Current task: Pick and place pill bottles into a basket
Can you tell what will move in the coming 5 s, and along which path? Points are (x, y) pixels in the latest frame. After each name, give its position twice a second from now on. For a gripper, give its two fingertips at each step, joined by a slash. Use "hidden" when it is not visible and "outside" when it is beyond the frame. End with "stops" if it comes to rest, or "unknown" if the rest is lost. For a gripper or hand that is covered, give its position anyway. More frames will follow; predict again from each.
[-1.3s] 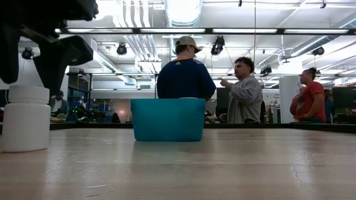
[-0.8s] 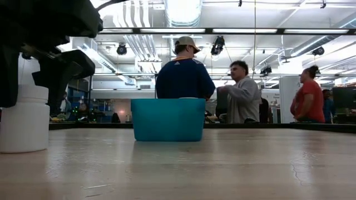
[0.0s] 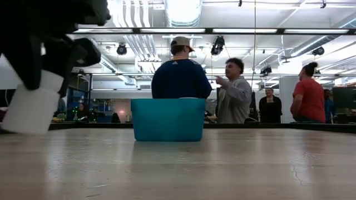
white pill bottle: (33, 102) (93, 69) (141, 62) (154, 74) hidden hidden hidden hidden hidden hidden hidden
robot's left gripper: (56, 90)/(35, 82) (109, 58)/(99, 51) (148, 55)/(147, 49) (163, 75)/(162, 71) (173, 93)/(173, 91) (171, 100)/(171, 99) (162, 109)/(162, 109) (161, 105)/(160, 104) (163, 31)/(162, 19) outside outside

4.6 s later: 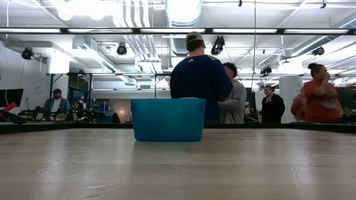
robot's left gripper: outside outside outside outside outside (89, 25)/(89, 25) (89, 45)/(89, 45) (88, 45)/(88, 45) (89, 47)/(89, 47) stops
robot's right gripper: outside outside outside outside outside (278, 31)/(278, 31) (275, 52)/(275, 52) stops

